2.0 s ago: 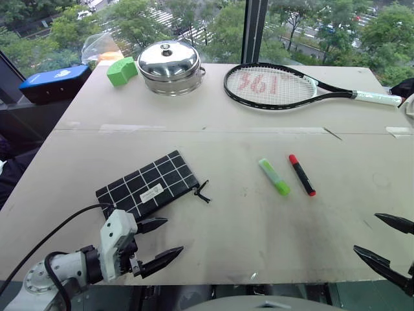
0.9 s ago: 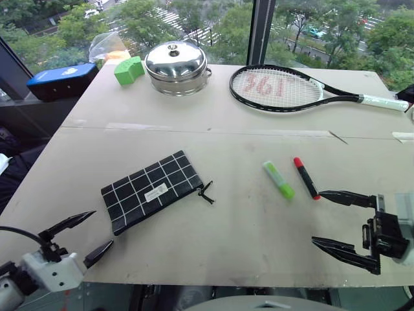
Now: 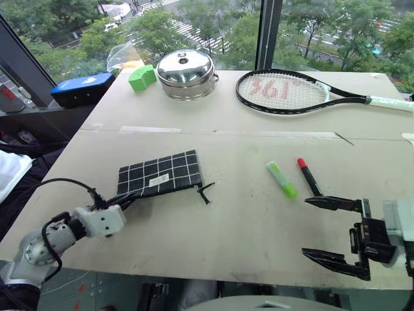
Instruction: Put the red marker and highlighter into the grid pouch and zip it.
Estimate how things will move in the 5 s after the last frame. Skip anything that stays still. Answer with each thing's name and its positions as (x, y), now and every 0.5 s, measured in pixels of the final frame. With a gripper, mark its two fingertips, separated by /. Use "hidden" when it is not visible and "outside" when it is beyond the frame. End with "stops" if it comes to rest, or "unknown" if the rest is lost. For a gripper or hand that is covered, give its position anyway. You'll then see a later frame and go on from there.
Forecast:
black grid pouch: (160, 176) (227, 154) (261, 148) (264, 149) (265, 150) (262, 150) (258, 151) (256, 148) (262, 145) (263, 148) (254, 151)
left gripper: (135, 192)/(137, 196) (202, 159)/(203, 162) (241, 154)/(242, 157) (243, 155)/(244, 158) (244, 154)/(245, 158) (242, 152)/(244, 155) (241, 149)/(242, 153) (238, 148)/(239, 151) (237, 150)/(239, 153) (235, 153)/(237, 156) (234, 155)/(236, 158)
right gripper: (305, 200)/(302, 250) (293, 171)/(274, 197) (289, 159)/(269, 170) (290, 161)/(280, 167) (285, 161)/(282, 164) (261, 159)/(259, 162) (238, 157)/(236, 160) (232, 157)/(228, 161) (244, 160)/(236, 168) (267, 148)/(263, 152) (251, 152)/(248, 155)

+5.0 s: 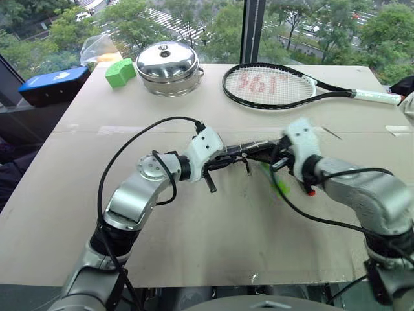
black grid pouch: (254, 151) (245, 142) (243, 143) (240, 143) (238, 143) (250, 150) (253, 152) (258, 156) (245, 146) (233, 140) (233, 140)
green highlighter: (276, 178) (276, 178) (277, 176) (278, 173) (276, 168) (264, 159) (258, 154) (260, 157) (246, 145) (234, 138) (233, 138)
red-capped black marker: (303, 176) (303, 176) (303, 176) (303, 176) (303, 176) (303, 176) (303, 176) hidden hidden (304, 177) (292, 171)
left gripper: (234, 155)/(236, 158) (234, 154)/(235, 157) (228, 152)/(229, 156) (221, 151)/(223, 154) (217, 150)/(219, 153) (232, 158)/(234, 161) (232, 155)/(233, 158) (234, 149)/(236, 153) (222, 141)/(223, 144) (211, 139)/(212, 143) (212, 140)/(213, 143)
right gripper: (251, 152)/(248, 155) (250, 135)/(245, 140) (264, 147)/(257, 154) (279, 162)/(270, 172) (289, 172)/(279, 183) (265, 155)/(257, 165) (271, 148)/(251, 171) (285, 156)/(257, 175) (299, 151)/(274, 168) (316, 167)/(296, 179) (301, 172)/(293, 181)

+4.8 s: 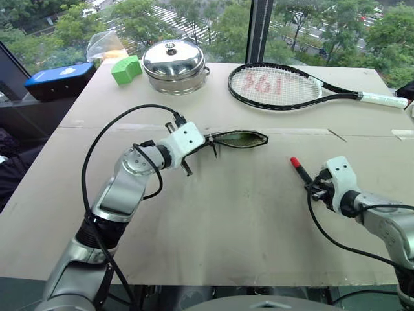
black grid pouch: (232, 140) (235, 139) (242, 141) (246, 142) (249, 142) (249, 141) (247, 142) (245, 143) (244, 146) (240, 152) (237, 156)
red-capped black marker: (306, 178) (270, 160) hidden hidden hidden hidden hidden hidden hidden hidden hidden
left gripper: (210, 139)/(211, 143) (215, 141)/(216, 144) (227, 145)/(229, 149) (233, 146)/(235, 149) (228, 143)/(230, 147) (224, 145)/(226, 149) (224, 146)/(226, 149) (223, 147)/(225, 150) (213, 153)/(218, 160) (189, 167)/(200, 183) (164, 185)/(179, 207)
right gripper: (314, 179)/(305, 187) (281, 162)/(275, 172) (262, 148)/(255, 156) (252, 149)/(241, 160) (245, 154)/(230, 171) (226, 146)/(220, 152) (238, 147)/(233, 152) (250, 147)/(247, 151) (280, 152)/(273, 159) (324, 165)/(306, 182) (362, 176)/(336, 200)

